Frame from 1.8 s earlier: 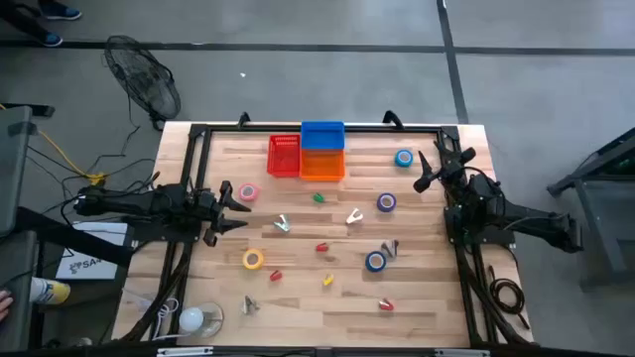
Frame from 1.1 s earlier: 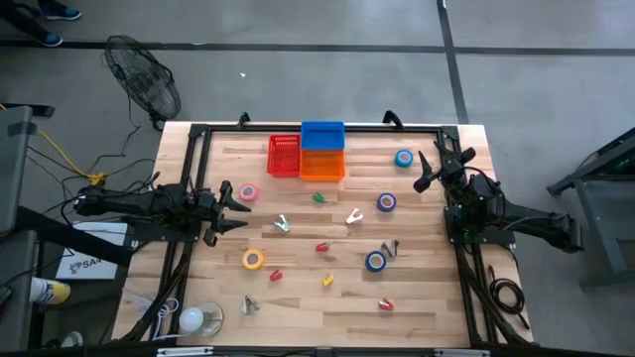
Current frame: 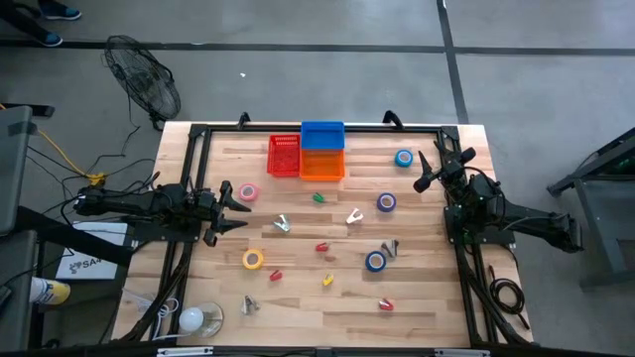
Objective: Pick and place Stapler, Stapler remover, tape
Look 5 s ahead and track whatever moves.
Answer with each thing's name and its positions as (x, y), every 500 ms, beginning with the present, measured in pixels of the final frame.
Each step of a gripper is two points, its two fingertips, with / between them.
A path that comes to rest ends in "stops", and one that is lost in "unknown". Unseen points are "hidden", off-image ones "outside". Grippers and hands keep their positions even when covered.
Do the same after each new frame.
robot's right gripper: (418, 151)/(432, 142) (418, 151)/(432, 142) (418, 151)/(432, 142) (418, 150)/(432, 142) (421, 149)/(436, 143) (404, 153)/(417, 145) (398, 159)/(409, 152) (394, 160)/(404, 153) (398, 158)/(409, 151) (398, 161)/(408, 154) (391, 168)/(401, 162)

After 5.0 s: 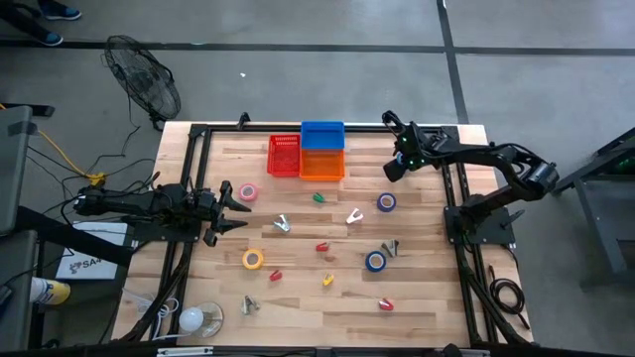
light blue tape roll: (404, 158) (404, 158) (404, 158) (393, 150) (383, 143) (372, 136) (350, 131) (328, 127) (319, 130) (315, 136) (314, 138)
robot's right gripper: (391, 168)/(401, 162) (393, 168)/(402, 163) (397, 167)/(400, 165) (398, 167)/(399, 166) (385, 157)/(386, 156) (365, 141)/(366, 140) (340, 132)/(341, 131) (320, 132)/(320, 131) (312, 137)/(313, 136) (308, 142)/(309, 140) (308, 143)/(309, 141)

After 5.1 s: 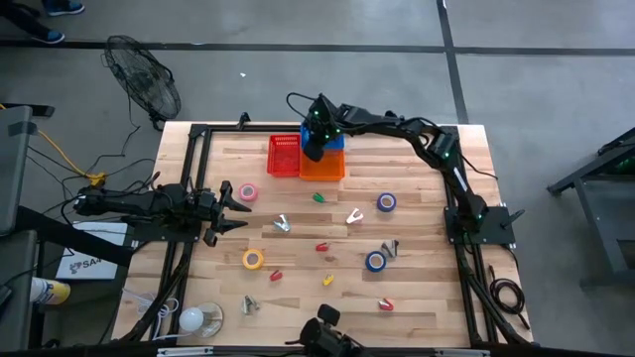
robot's right gripper: (307, 144)/(308, 142) (307, 145)/(308, 142) (309, 145)/(312, 140) (311, 143)/(315, 135) (339, 146)/(344, 138) (360, 153)/(365, 146) (383, 169)/(388, 161) (397, 189)/(404, 183) (393, 198)/(401, 194) (391, 198)/(398, 193) (389, 203)/(397, 199)

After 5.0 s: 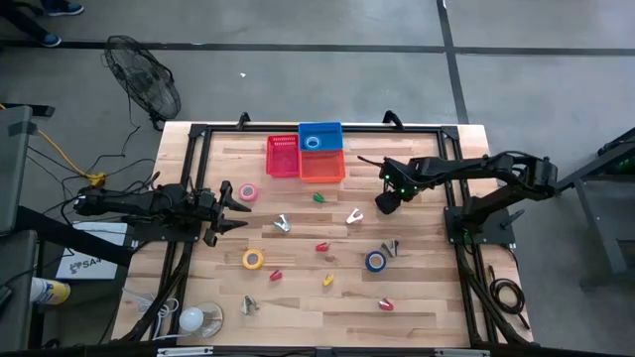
purple tape roll: hidden hidden hidden hidden (332, 142) (327, 129) (327, 132) (328, 136) stops
robot's right gripper: (389, 203)/(397, 199) (390, 202)/(397, 198) (387, 190)/(388, 189) (354, 148)/(355, 146) (332, 135)/(332, 134) (327, 123)/(328, 121) (329, 131)/(331, 129) (332, 135)/(334, 133) (332, 136)/(335, 132) (335, 135)/(339, 131) (355, 146)/(358, 141)

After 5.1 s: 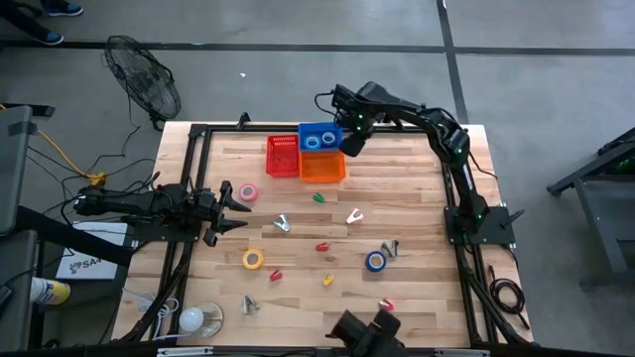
dark blue tape roll: (375, 261) (375, 261) (375, 261) (375, 261) (375, 261) (375, 261) (375, 261) (375, 259) (360, 233) (345, 199) (329, 166)
robot's right gripper: (358, 149)/(362, 145) (363, 160)/(367, 154) (367, 189)/(370, 183) (386, 220)/(388, 213) (382, 249)/(380, 242) (377, 256)/(375, 247) (377, 259)/(374, 249) (375, 254)/(374, 250) (358, 225)/(358, 223) (328, 158)/(328, 156) (310, 128)/(310, 126)

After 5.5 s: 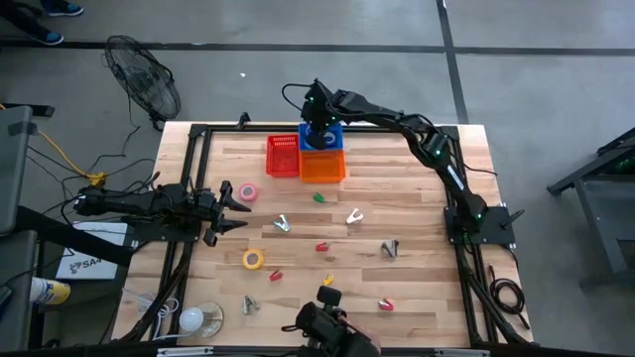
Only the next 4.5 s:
robot's right gripper: (312, 128)/(313, 126) (312, 131)/(313, 129) (313, 133)/(314, 131) (311, 137)/(313, 131) (316, 137)/(320, 130) (330, 159)/(333, 152) (337, 169)/(340, 161) (337, 183)/(339, 174) (336, 196)/(338, 188) (329, 207)/(332, 199)

